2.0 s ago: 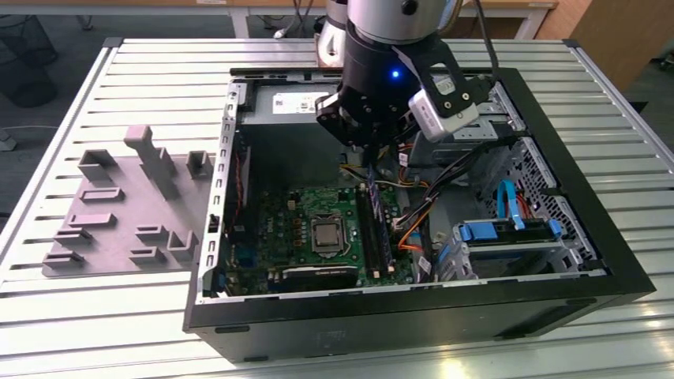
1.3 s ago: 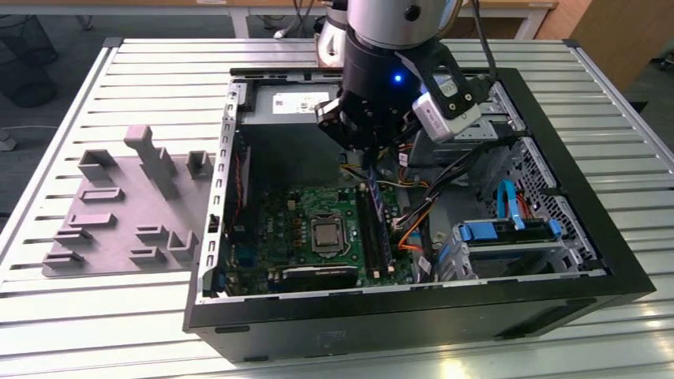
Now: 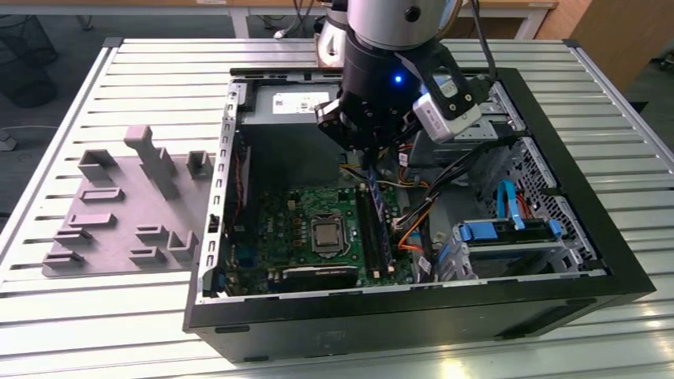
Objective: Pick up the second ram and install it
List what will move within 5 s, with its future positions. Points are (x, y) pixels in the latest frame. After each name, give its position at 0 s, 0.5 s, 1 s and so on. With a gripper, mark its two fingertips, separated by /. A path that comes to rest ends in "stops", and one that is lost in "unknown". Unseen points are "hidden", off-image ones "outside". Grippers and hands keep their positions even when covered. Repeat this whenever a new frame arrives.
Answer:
RAM stick: (374, 183) (374, 187) (374, 192) (375, 195) (375, 199) (375, 203) (374, 207) (374, 210) stops
gripper: (368, 168)/(365, 168) (367, 172)/(365, 172) (368, 176)/(365, 177) (370, 180)/(367, 181) (370, 184)/(367, 185) (370, 189)/(367, 189) (370, 194)/(367, 195) (370, 198)/(367, 198) stops

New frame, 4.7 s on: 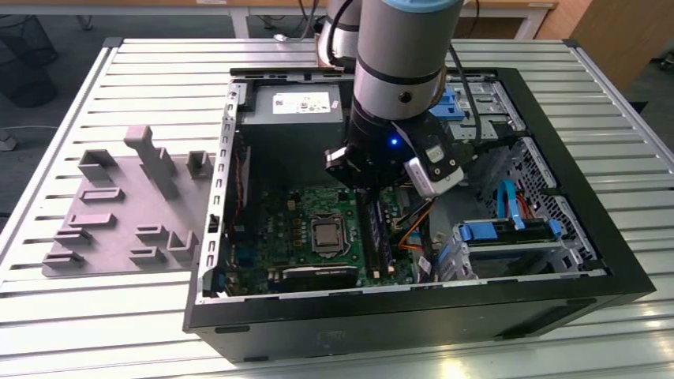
gripper: (370, 201)/(367, 201) (370, 201)/(367, 201) (370, 204)/(367, 204) (370, 208)/(367, 208) (369, 212)/(367, 212) (369, 214)/(366, 214) stops

